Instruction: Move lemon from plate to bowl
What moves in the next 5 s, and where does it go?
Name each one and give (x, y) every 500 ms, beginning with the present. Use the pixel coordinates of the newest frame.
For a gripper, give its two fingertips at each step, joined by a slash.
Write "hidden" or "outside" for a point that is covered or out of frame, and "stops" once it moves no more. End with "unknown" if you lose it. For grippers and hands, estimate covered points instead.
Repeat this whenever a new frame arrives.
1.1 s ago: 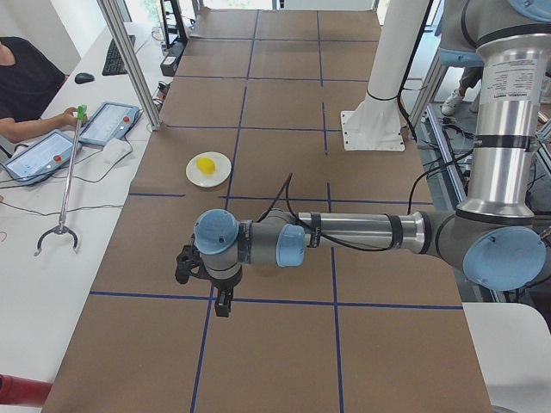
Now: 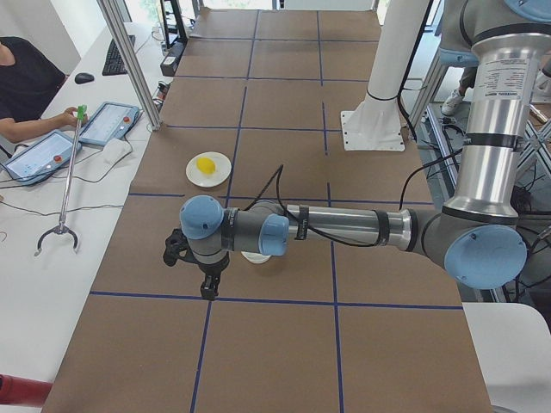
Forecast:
yellow lemon: (206, 165) (206, 165) (206, 165) (206, 165) (206, 165) (206, 165) (201, 163) (205, 168) (226, 188) (239, 215) (249, 236)
robot's left gripper: (210, 271)/(222, 243) (212, 213)/(222, 192) (209, 178)/(215, 160) (201, 165)/(206, 148) (202, 169)/(207, 153) (203, 175)/(209, 159) (205, 174)/(209, 162) (200, 172)/(204, 159) (226, 197)/(229, 183) (249, 239)/(250, 223) (258, 250)/(258, 234)

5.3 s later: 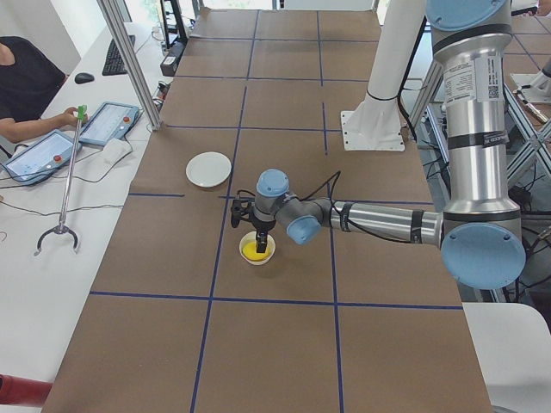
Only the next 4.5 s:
robot's left gripper: (258, 251)/(259, 228) (253, 248)/(259, 225) (233, 261)/(244, 236) (236, 297)/(242, 267) (241, 308)/(245, 275) (247, 313)/(250, 280) stops

